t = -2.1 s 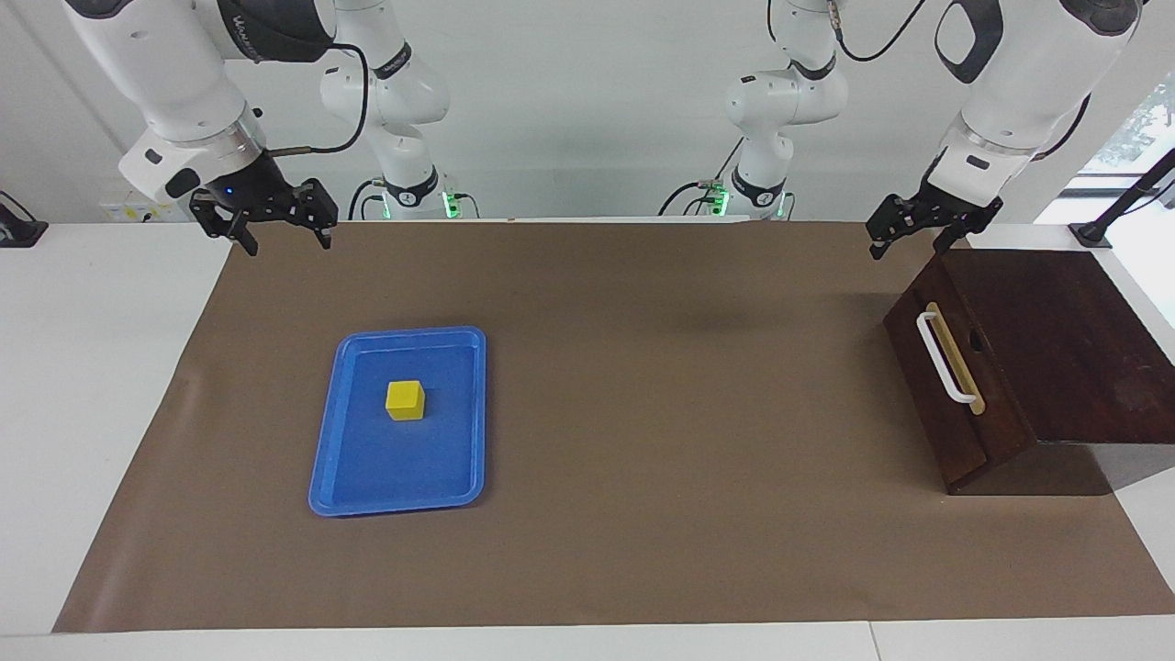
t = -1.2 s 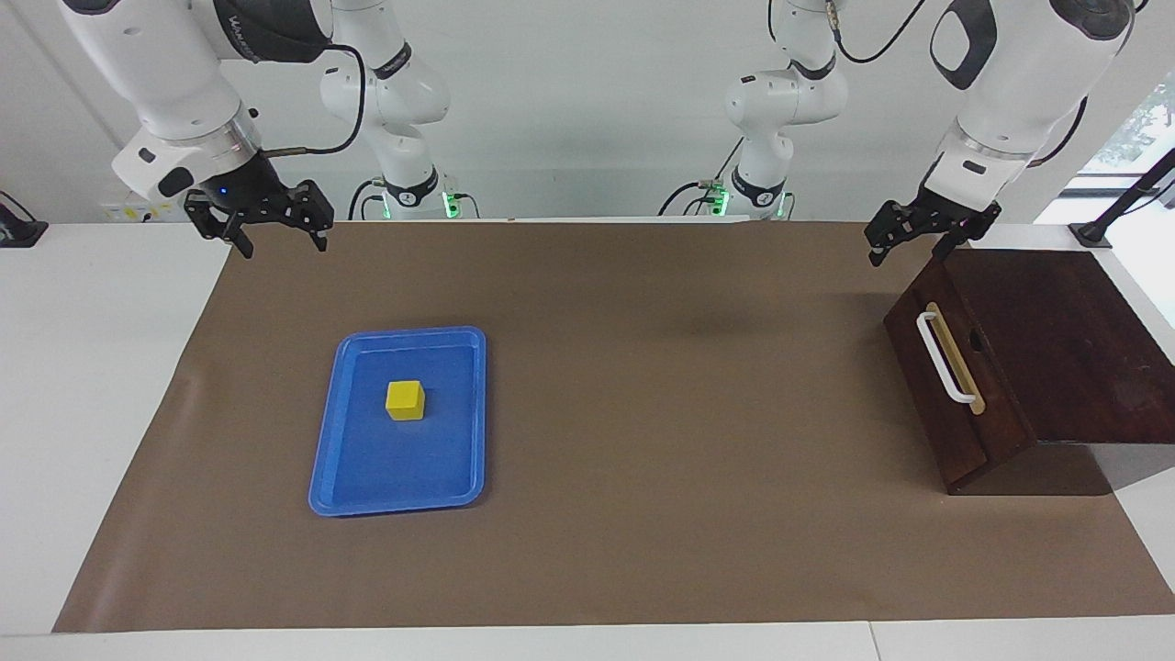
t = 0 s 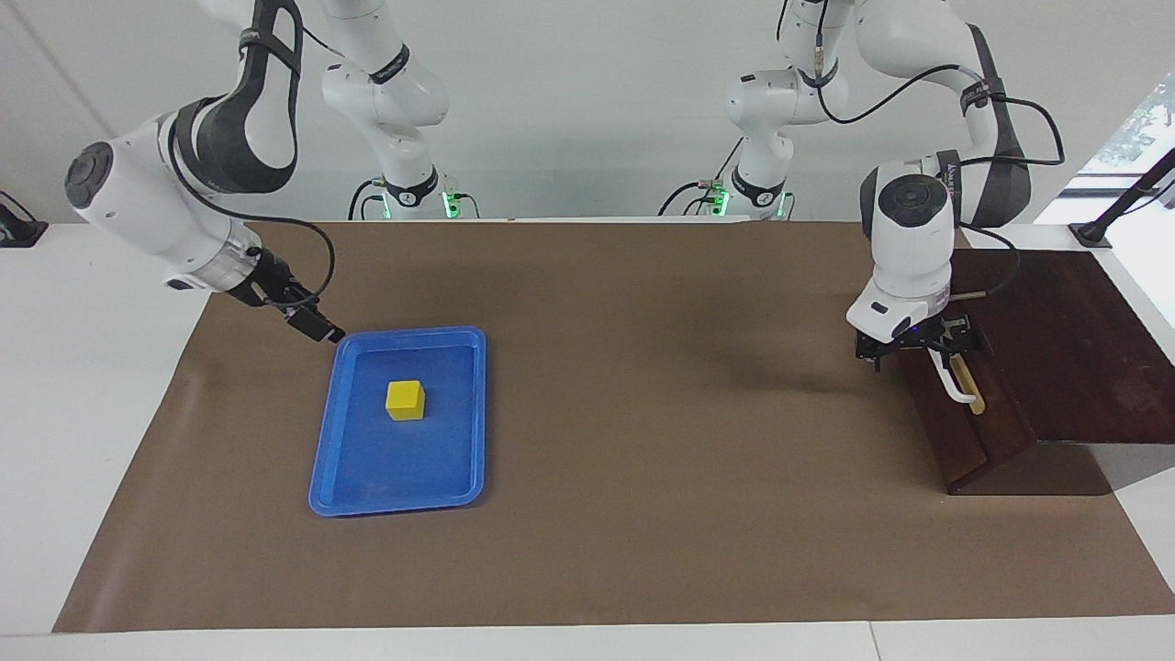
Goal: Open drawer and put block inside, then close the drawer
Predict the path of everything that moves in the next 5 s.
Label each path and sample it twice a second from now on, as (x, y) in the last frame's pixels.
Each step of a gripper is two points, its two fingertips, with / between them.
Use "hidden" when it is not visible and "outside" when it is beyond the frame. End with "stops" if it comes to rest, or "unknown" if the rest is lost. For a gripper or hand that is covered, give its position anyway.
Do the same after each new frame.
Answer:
yellow block: (404, 398) (404, 398) (404, 398) (404, 398) (404, 398) (404, 398) (404, 398) (413, 404) (472, 392) (572, 366) (612, 357)
wooden drawer with white handle: (1021, 365) (1021, 365) (982, 365) (951, 365) (931, 365) stops
robot's left gripper: (888, 369)/(951, 365) (885, 370)/(945, 367) (849, 373)/(908, 371) (789, 371)/(846, 372) (788, 363)/(846, 362) (776, 295)/(839, 284) (761, 292)/(807, 263) (758, 312)/(774, 272) (747, 351)/(735, 306) (694, 372)/(676, 327) (639, 381)/(624, 337)
robot's right gripper: (325, 313)/(344, 347) (365, 345)/(367, 387) (388, 361)/(386, 405) (393, 371)/(391, 415) (401, 377)/(399, 420) (401, 377)/(399, 420) (402, 381)/(401, 417) (407, 391)/(406, 416) (448, 386)/(449, 413) (577, 351)/(583, 379) (606, 343)/(612, 371)

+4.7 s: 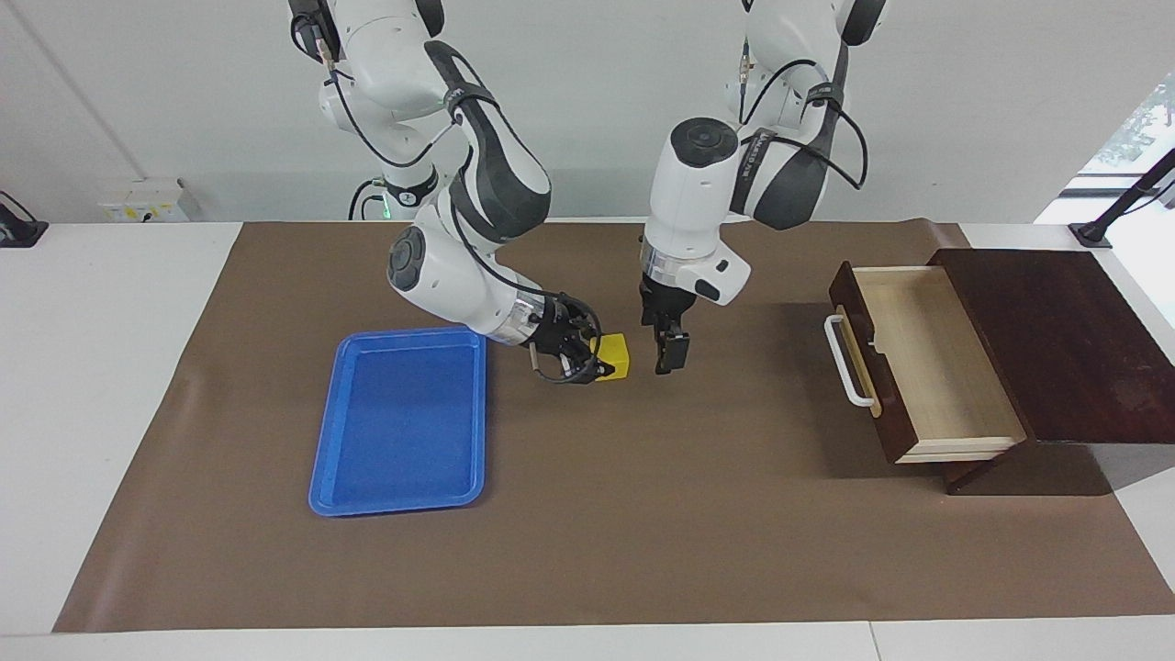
yellow block: (610, 356) (613, 358) (613, 358) (619, 357) (680, 345) (870, 312) (913, 326) (905, 338) (909, 340) (911, 340) hidden
wooden drawer with white handle: (931, 365) (931, 365) (931, 365) (931, 365) (931, 365) (931, 365) (931, 365) (931, 365) (931, 365) (938, 365) (980, 364)
robot's left gripper: (665, 373)/(650, 328) (639, 384)/(623, 340) (628, 378)/(617, 348) (627, 377)/(618, 350) (686, 367)/(680, 338) (897, 332)/(885, 301) (934, 350)/(923, 322) (925, 356)/(910, 317) (825, 351)/(812, 305) (875, 363)/(860, 318) (933, 359)/(917, 315)
robot's right gripper: (601, 343)/(607, 371) (606, 344)/(612, 371) (606, 344)/(611, 372) (606, 344)/(612, 372) (579, 344)/(582, 395) (485, 340)/(498, 386) (351, 310)/(394, 331) (273, 280)/(336, 280) (244, 247)/(314, 241) (252, 259)/(320, 253) (254, 266)/(322, 260)

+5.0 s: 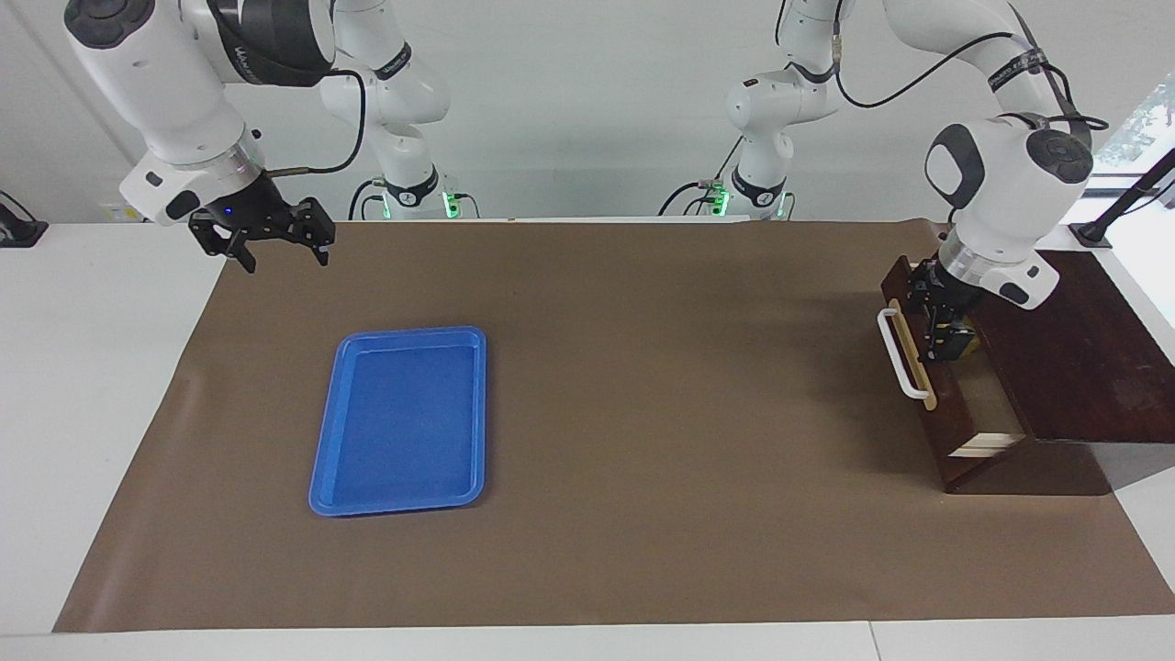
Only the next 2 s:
wooden drawer with white handle: (980, 364) (1002, 365) (1019, 365) stops
robot's left gripper: (935, 359)/(918, 315) (961, 353)/(945, 310) (962, 344)/(950, 300) (915, 271)/(953, 241) (876, 249)/(932, 240)

